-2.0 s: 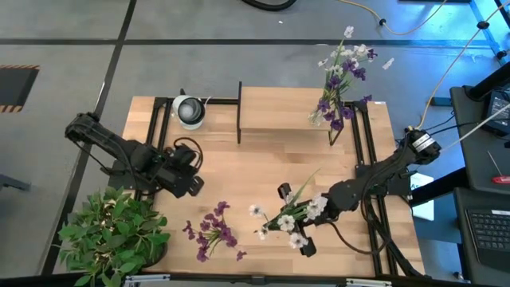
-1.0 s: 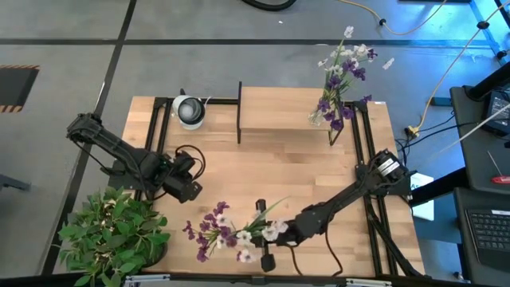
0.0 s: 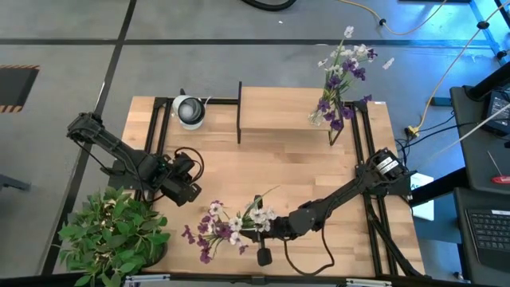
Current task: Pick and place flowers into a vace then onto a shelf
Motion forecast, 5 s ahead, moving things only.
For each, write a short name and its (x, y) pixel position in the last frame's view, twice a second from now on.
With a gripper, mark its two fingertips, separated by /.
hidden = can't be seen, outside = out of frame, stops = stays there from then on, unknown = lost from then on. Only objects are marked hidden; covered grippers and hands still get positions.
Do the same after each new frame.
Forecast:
magenta flower bunch: (213, 233) (214, 232) (214, 232) (210, 235) (211, 233) (212, 229) (218, 228) (218, 226) (218, 226) (223, 221) (226, 220)
clear glass vase: (221, 232) (221, 232) (221, 232) (221, 232) (221, 232) (222, 232) (226, 230) (227, 229) (228, 229) (232, 225) (236, 225)
robot's right gripper: (230, 230)/(230, 230) (229, 232)/(229, 231) (227, 234)/(227, 233) (227, 234)/(227, 234) (227, 237)/(227, 232) (227, 239)/(227, 230) (231, 236)/(232, 227) (231, 236)/(232, 227) (231, 240)/(232, 229) (236, 241)/(236, 223) (237, 242)/(238, 225)

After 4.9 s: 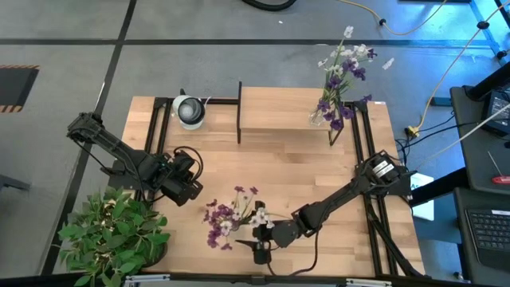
white flower bunch: (244, 218) (251, 217) (251, 217) (249, 220) (248, 220) (248, 220) (247, 219) (244, 217) (242, 217) (241, 212) (260, 191)
magenta flower bunch: (225, 220) (233, 221) (233, 224) (230, 226) (230, 226) (230, 227) (230, 227) (228, 228) (228, 230) (226, 226) (238, 200)
clear glass vase: (234, 225) (241, 224) (241, 225) (241, 226) (241, 227) (241, 227) (241, 227) (241, 228) (241, 229) (240, 226) (251, 206)
robot's right gripper: (237, 242)/(237, 225) (242, 242)/(242, 224) (242, 244)/(241, 227) (244, 243)/(243, 225) (248, 241)/(246, 224) (253, 238)/(253, 222) (243, 237)/(245, 221) (239, 238)/(240, 221) (237, 237)/(238, 226) (237, 233)/(238, 227) (239, 206)/(242, 200)

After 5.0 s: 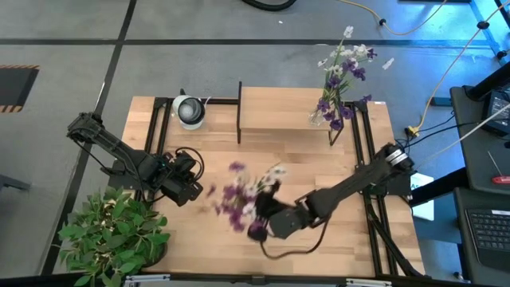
white flower bunch: (260, 191) (279, 130) (280, 83) (278, 77) (276, 74) (277, 72) (277, 71) (277, 71) (276, 73) (273, 76) (272, 77)
magenta flower bunch: (238, 200) (253, 136) (257, 88) (255, 81) (255, 78) stops
clear glass vase: (251, 206) (261, 151) (265, 110) (263, 104) (262, 104) (263, 103) (263, 102) (263, 102) (263, 104) (262, 108) (261, 111)
robot's left gripper: (195, 175)/(195, 175) (197, 172)/(197, 172) (199, 163)/(199, 163) stops
robot's right gripper: (239, 206)/(242, 200) (254, 148)/(258, 144) (261, 107)/(266, 104) (259, 103)/(264, 100) (259, 102)/(265, 99) (261, 98)/(268, 95) (260, 98)/(268, 94) (255, 101)/(270, 93) (252, 108)/(267, 98) (255, 113)/(270, 103) (253, 126)/(266, 115)

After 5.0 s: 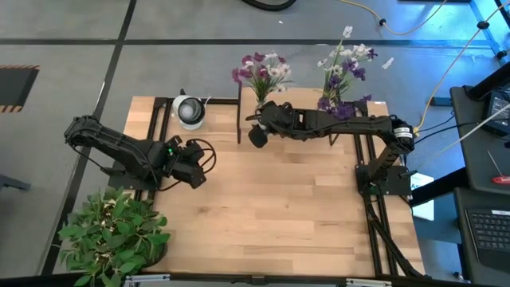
robot's left gripper: (199, 159)/(199, 159) (199, 159)/(199, 159) (199, 161)/(199, 162) (199, 161)/(199, 161) (201, 162)/(201, 162) (201, 163)/(201, 163) (204, 165)/(204, 165) (207, 159)/(207, 159) (199, 149)/(199, 149) (189, 139)/(189, 139) (187, 140)/(187, 140)
robot's right gripper: (253, 126)/(266, 115) (255, 127)/(268, 117) (251, 129)/(264, 120) (251, 120)/(264, 111) (253, 138)/(264, 127) (270, 172)/(279, 159) (281, 222)/(283, 203) (302, 217)/(299, 193) (329, 194)/(321, 174) (330, 179)/(324, 162) (339, 171)/(333, 156)

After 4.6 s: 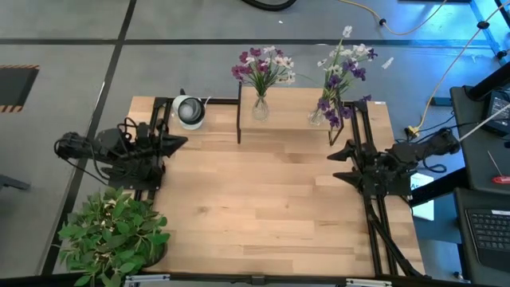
robot's right gripper: (332, 176)/(327, 159) (339, 171)/(333, 156) (333, 159)/(332, 145) (328, 158)/(330, 143) (324, 159)/(327, 145) (324, 153)/(330, 140) stops

